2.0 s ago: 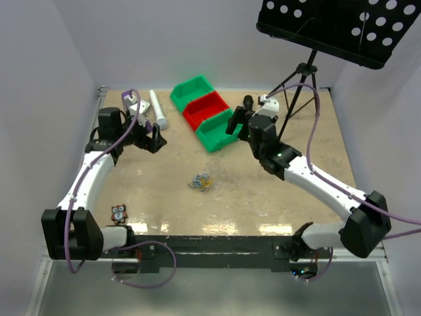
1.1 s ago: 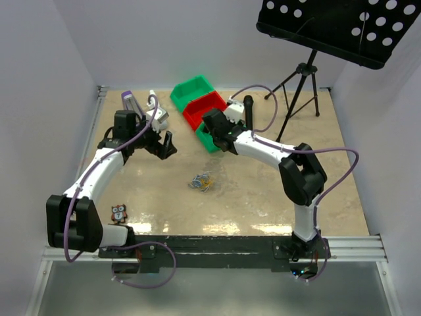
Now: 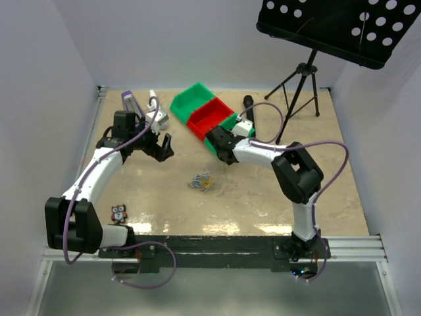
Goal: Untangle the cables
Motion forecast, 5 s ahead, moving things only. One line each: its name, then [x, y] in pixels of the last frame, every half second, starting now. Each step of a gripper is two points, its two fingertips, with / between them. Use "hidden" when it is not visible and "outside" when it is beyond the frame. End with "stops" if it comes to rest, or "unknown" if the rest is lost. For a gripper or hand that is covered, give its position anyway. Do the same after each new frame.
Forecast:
green and red three-bin tray: [210, 118] [210, 141] [212, 144] stops
white cable: [200, 182] [200, 182] [200, 182] [200, 182] [204, 185] [200, 191] [196, 192] [195, 190] [195, 187] [194, 184] [192, 183]
yellow cable: [205, 183] [205, 183] [205, 183] [205, 183] [209, 187] [204, 194] [201, 196] [200, 196] [198, 192] [194, 188] [192, 187]
yellow cable: [205, 183] [205, 183] [205, 183] [205, 183] [209, 187] [204, 194] [201, 196] [200, 196] [198, 192] [194, 188] [192, 187]
blue cable: [200, 182] [200, 182] [200, 182] [200, 182] [204, 186] [200, 192] [197, 194] [195, 192] [196, 188] [195, 184] [194, 185]
robot's left gripper: [158, 141]/[173, 153] [159, 141]/[173, 155] [179, 155]/[189, 173] [191, 172]/[195, 187] [197, 186]/[197, 186] [198, 185]/[198, 186] [196, 180]/[196, 190] [190, 182]/[191, 184] [193, 180]/[193, 180] [198, 176]/[198, 176] [199, 172]/[199, 172]
robot's right gripper: [232, 146]/[237, 148] [249, 159]/[252, 160] [242, 156]/[256, 160] [236, 146]/[250, 149] [221, 163]/[234, 165] [203, 183]/[216, 182] [202, 190]/[215, 189] [202, 186]/[214, 186] [205, 187]/[217, 187] [202, 184]/[217, 182] [193, 176]/[208, 174]

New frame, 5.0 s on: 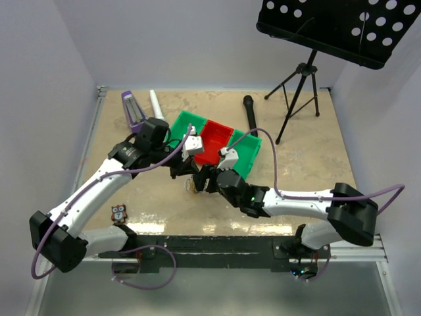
white cable: [192, 183] [189, 185] [197, 163] [193, 126] [195, 138] [197, 150] [200, 155] [202, 150] [192, 129] [166, 57] [181, 123]
yellow cable: [192, 187] [187, 196] hidden [200, 142] [198, 162] [196, 183] [188, 173] [203, 201] [200, 208] [205, 213] [203, 215]
yellow cable: [192, 187] [187, 196] hidden [200, 142] [198, 162] [196, 183] [188, 173] [203, 201] [200, 208] [205, 213] [205, 216]
blue cable: [193, 185] [189, 192] hidden [196, 138] [197, 158] [198, 178] [190, 169] [203, 196] [201, 204] hidden [209, 210]
robot's left gripper: [199, 172]/[199, 172] [200, 165]/[200, 165] [193, 132]/[193, 132] [177, 86]/[177, 86] [180, 99]/[180, 99] [187, 134]/[187, 134] [192, 135]/[192, 135] [190, 129]/[190, 129] [176, 100]/[176, 100] [125, 45]/[125, 45] [169, 81]/[169, 81]
robot's right gripper: [193, 176]/[208, 174] [189, 183]/[203, 181] [192, 195]/[205, 193] [199, 204]/[212, 203] [195, 187]/[212, 184] [194, 178]/[211, 171] [187, 178]/[204, 171] [188, 176]/[195, 173] [192, 190]/[197, 188] [197, 200]/[204, 198] [188, 179]/[204, 174]

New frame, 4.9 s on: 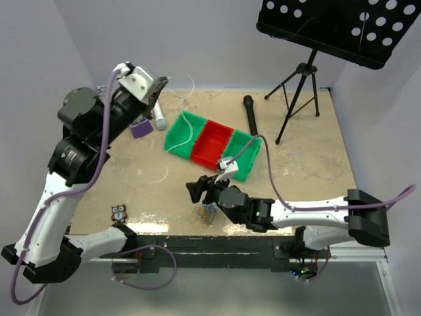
green and red three-bin tray: [212, 144] [212, 144] [212, 144] [212, 144] [212, 146] [216, 155] [217, 161] [217, 165] [216, 166] stops
white cable: [180, 123] [184, 119] [185, 115] [184, 116] [188, 131] [190, 137] [189, 135] [190, 147] [185, 161] [186, 164] [183, 166]
robot's left gripper: [166, 78]/[166, 78] [168, 85]/[168, 85] [168, 89]/[168, 89] [168, 91]/[168, 91] [168, 91]/[168, 91] [172, 98]/[172, 98] [178, 112]/[178, 112] [177, 119]/[177, 119] [172, 130]/[172, 130] [173, 143]/[173, 143] [167, 155]/[167, 155]
robot's right gripper: [188, 183]/[203, 179] [201, 155]/[217, 155] [205, 149]/[221, 152] [212, 149]/[228, 154] [219, 152]/[230, 154] [230, 163]/[235, 163] [230, 170]/[235, 170] [230, 171]/[235, 171] stops

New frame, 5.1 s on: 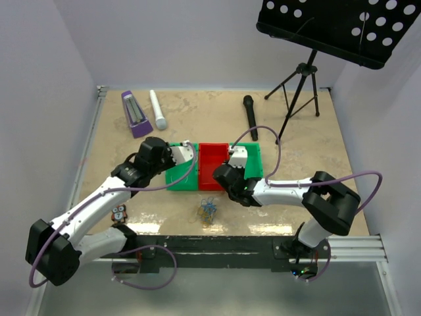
yellow cable: [203, 213] [203, 213] [203, 213] [203, 213] [203, 213] [204, 213] [205, 213] [203, 205] [200, 202] [196, 199] [202, 189]
yellow cable: [205, 215] [205, 215] [205, 215] [205, 215] [205, 215] [205, 215] [206, 215] [204, 209] [201, 206] [197, 205] [201, 205]
robot's left gripper: [166, 154]/[166, 154] [179, 160]/[179, 160] [181, 151]/[185, 161] [181, 138]/[190, 161] [192, 188]/[192, 208] [197, 200]/[196, 212] [200, 206]/[200, 206] [202, 191]/[202, 191] [203, 187]/[203, 187] [206, 186]/[206, 186] [209, 173]/[209, 173]
robot's right gripper: [226, 172]/[232, 172] [224, 172]/[230, 172] [222, 172]/[228, 173] [215, 170]/[230, 171] [215, 165]/[228, 166] [219, 174]/[232, 175] [221, 175]/[233, 175] [213, 186]/[226, 182] [199, 201]/[214, 189] [190, 192]/[201, 184] [191, 204]/[199, 198]

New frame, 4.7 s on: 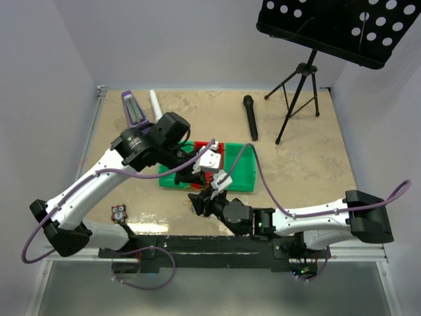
yellow cable: [195, 196] [208, 182] [204, 129] [210, 116] [215, 121] [217, 145] [214, 150] [210, 154] [206, 152] [207, 156] [210, 165]
yellow cable: [195, 205] [206, 205] hidden hidden [206, 228] [207, 224] stops
blue cable: [198, 207] hidden hidden hidden [212, 232] stops
robot's left gripper: [206, 184]/[206, 184] [210, 157]/[210, 157] [190, 100]/[190, 100] [181, 61]/[181, 61] [205, 102]/[205, 102] [204, 117]/[204, 117] [196, 113]/[196, 113] [191, 125]/[191, 125] [186, 119]/[186, 119] [196, 129]/[196, 129] [208, 142]/[208, 142]
robot's right gripper: [189, 194]/[199, 187] [193, 209]/[201, 203] [195, 219]/[204, 214] [198, 223]/[209, 218] [196, 205]/[210, 201] [216, 186]/[229, 185] [221, 187]/[235, 186] [224, 186]/[238, 186] stops

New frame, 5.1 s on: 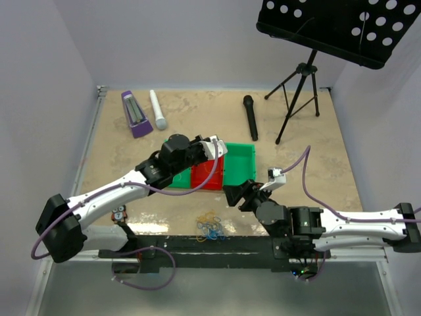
robot's left gripper: [211, 143]/[211, 143] [220, 139]/[220, 139] [206, 149]/[206, 149] [200, 156]/[200, 156] [203, 164]/[203, 165] [203, 151]/[210, 167] [206, 164]/[209, 187] [209, 195]/[206, 216] [211, 207]/[209, 214] [212, 208]/[209, 215] [211, 211]/[209, 214]
robot's right gripper: [224, 186]/[238, 187] [226, 186]/[239, 187] [228, 185]/[241, 187] [228, 186]/[241, 187] [231, 187]/[244, 189] [230, 187]/[244, 189] [228, 187]/[242, 189] [228, 189]/[241, 191] [229, 189]/[242, 191] [232, 188]/[245, 190] [232, 188]/[245, 190]

